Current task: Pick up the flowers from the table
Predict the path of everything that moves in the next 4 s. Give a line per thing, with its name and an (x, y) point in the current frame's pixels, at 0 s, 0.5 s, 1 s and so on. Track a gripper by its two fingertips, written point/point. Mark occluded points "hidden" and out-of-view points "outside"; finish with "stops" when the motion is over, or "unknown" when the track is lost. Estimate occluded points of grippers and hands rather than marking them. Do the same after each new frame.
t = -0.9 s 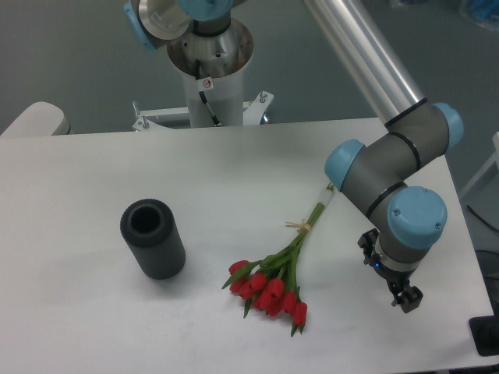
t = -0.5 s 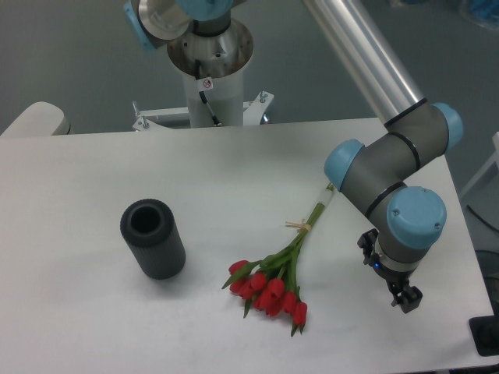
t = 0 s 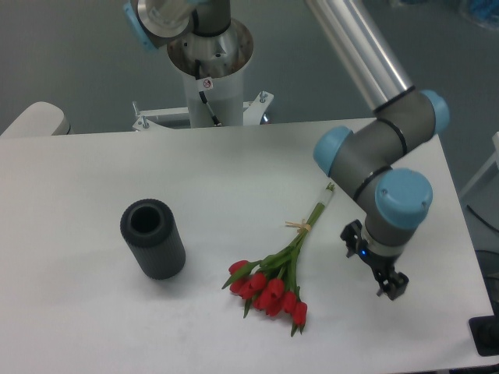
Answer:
bouquet of red tulips: (280, 269) (280, 269) (280, 269) (280, 269) (281, 269) (287, 274) (302, 284) (327, 305) (342, 315)
gripper: (381, 292)/(352, 257) (356, 274)/(328, 240) (339, 263)/(310, 232) (309, 268)/(279, 240) (301, 266)/(280, 246) (303, 261)/(303, 261) (318, 267)/(318, 267) (344, 289)/(344, 289) (361, 296)/(361, 296)

